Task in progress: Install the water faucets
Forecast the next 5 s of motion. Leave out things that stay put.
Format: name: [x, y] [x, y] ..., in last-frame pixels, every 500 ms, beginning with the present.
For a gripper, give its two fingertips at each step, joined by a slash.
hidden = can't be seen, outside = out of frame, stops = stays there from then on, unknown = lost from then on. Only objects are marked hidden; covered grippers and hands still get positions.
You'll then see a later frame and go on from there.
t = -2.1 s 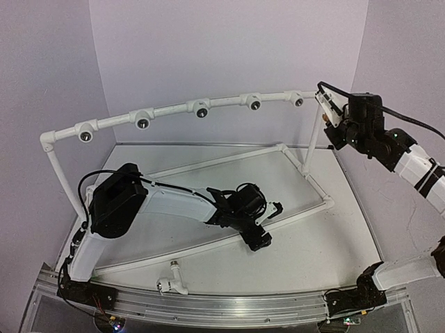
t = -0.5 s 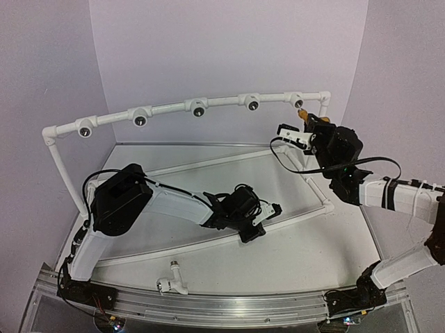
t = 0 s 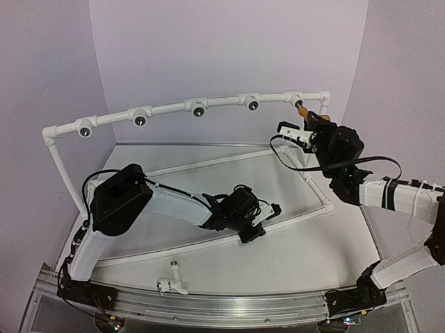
right gripper: [305, 123]/[309, 112] [304, 121]/[309, 110] [302, 117]/[308, 106] [302, 115]/[308, 105] [302, 115]/[309, 105] [302, 115]/[310, 105] [301, 115]/[310, 105] stops

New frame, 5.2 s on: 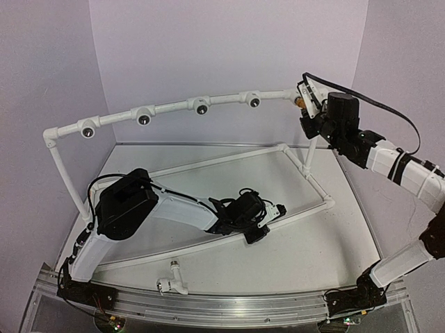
right gripper: [302, 111]/[312, 107] [302, 110]/[312, 107] [301, 110]/[311, 106] [301, 109]/[311, 106] [301, 109]/[310, 105] [300, 109]/[309, 104] [300, 108]/[308, 104] [301, 108]/[307, 103] [301, 107]/[306, 102] stops

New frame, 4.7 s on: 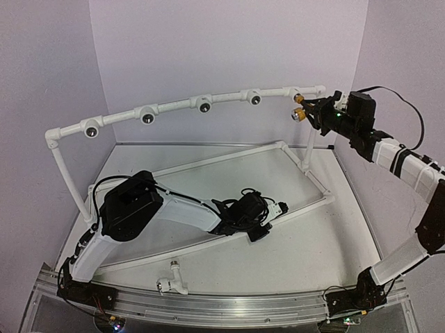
yellow faucet: [306, 109] [306, 109] [306, 110] [309, 111] [311, 112] [316, 115] stops
white pipe frame with sockets: [195, 171] [195, 171] [195, 172] [197, 174] [198, 176] [200, 177] stops
left gripper: [272, 228]/[266, 219] [272, 228]/[266, 219] [273, 228]/[267, 219] [274, 230]/[268, 220] [275, 232]/[270, 221] [277, 234]/[272, 223] stops
right gripper: [302, 107]/[304, 101] [304, 110]/[304, 101] [305, 115]/[305, 101] [309, 119]/[311, 100] [312, 123]/[316, 99] [326, 132]/[329, 104] [346, 146]/[339, 120] [339, 145]/[343, 114] [332, 141]/[340, 111] [325, 135]/[332, 111] [318, 128]/[323, 111]

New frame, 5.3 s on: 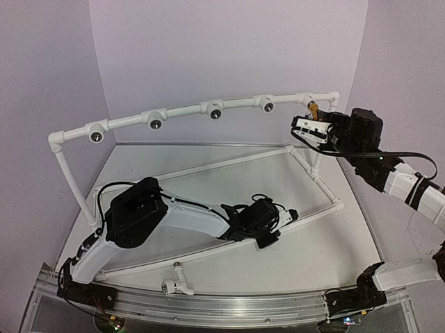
yellow faucet: [316, 117] hidden hidden [318, 115] [319, 126] [307, 145] [283, 156] [275, 159] [269, 163] [261, 159] [255, 157]
left gripper: [280, 235]/[275, 225] [280, 235]/[275, 225] [280, 235]/[275, 225] [280, 235]/[275, 225] [272, 234]/[266, 221] [265, 216]/[258, 203] [266, 189]/[261, 180] [264, 185]/[260, 176] [262, 185]/[257, 176] [253, 179]/[250, 172] [248, 176]/[245, 170]
right gripper: [314, 125]/[318, 110] [311, 124]/[320, 110] [308, 125]/[322, 110] [311, 124]/[326, 113] [311, 132]/[319, 125] [299, 147]/[302, 141] [282, 154]/[285, 148] [276, 157]/[278, 152] [270, 161]/[273, 156] [264, 161]/[267, 155] [256, 161]/[260, 155]

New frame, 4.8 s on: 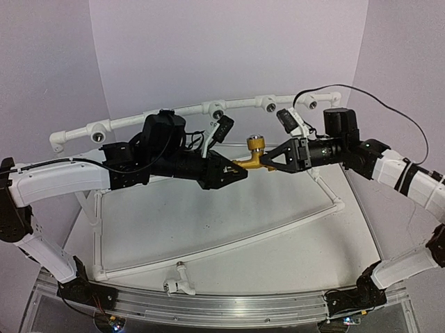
yellow faucet: [254, 157] [256, 159] [264, 157] [286, 149] [308, 140] hidden hidden hidden hidden hidden [309, 136]
white pipe frame with sockets: [203, 178] [203, 178] [203, 178] [203, 178] [203, 178] [200, 173] [195, 166] [193, 164] [194, 167] stops
left gripper: [248, 175]/[245, 169] [249, 177]/[246, 172] [247, 188]/[244, 182] [240, 215]/[236, 206] [233, 243]/[228, 230] [234, 246]/[229, 232] [243, 229]/[236, 214] [268, 224]/[260, 207] [277, 228]/[271, 215] [278, 232]/[273, 220] [278, 232]/[273, 220]
right gripper: [259, 161]/[263, 154] [251, 162]/[255, 156] [253, 161]/[258, 154] [277, 153]/[283, 145] [302, 146]/[309, 135] [311, 145]/[319, 133] [309, 150]/[316, 137] [313, 134]/[321, 122] [322, 134]/[331, 121] [321, 145]/[328, 131] [307, 139]/[310, 126]

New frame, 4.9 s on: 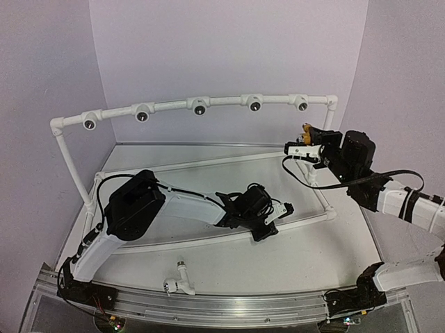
yellow faucet: [309, 137] [307, 126] [305, 121] [305, 118] [304, 116] [303, 114] [304, 113] [305, 112] [306, 112] [307, 111] hidden
right gripper: [307, 140]/[310, 127] [307, 128]/[309, 117] [305, 124]/[307, 112] [305, 121]/[306, 109] [304, 119]/[306, 107] [302, 118]/[305, 106] [301, 117]/[305, 105] [300, 116]/[306, 105] [300, 116]/[307, 105] [300, 116]/[309, 106] [300, 117]/[311, 107]

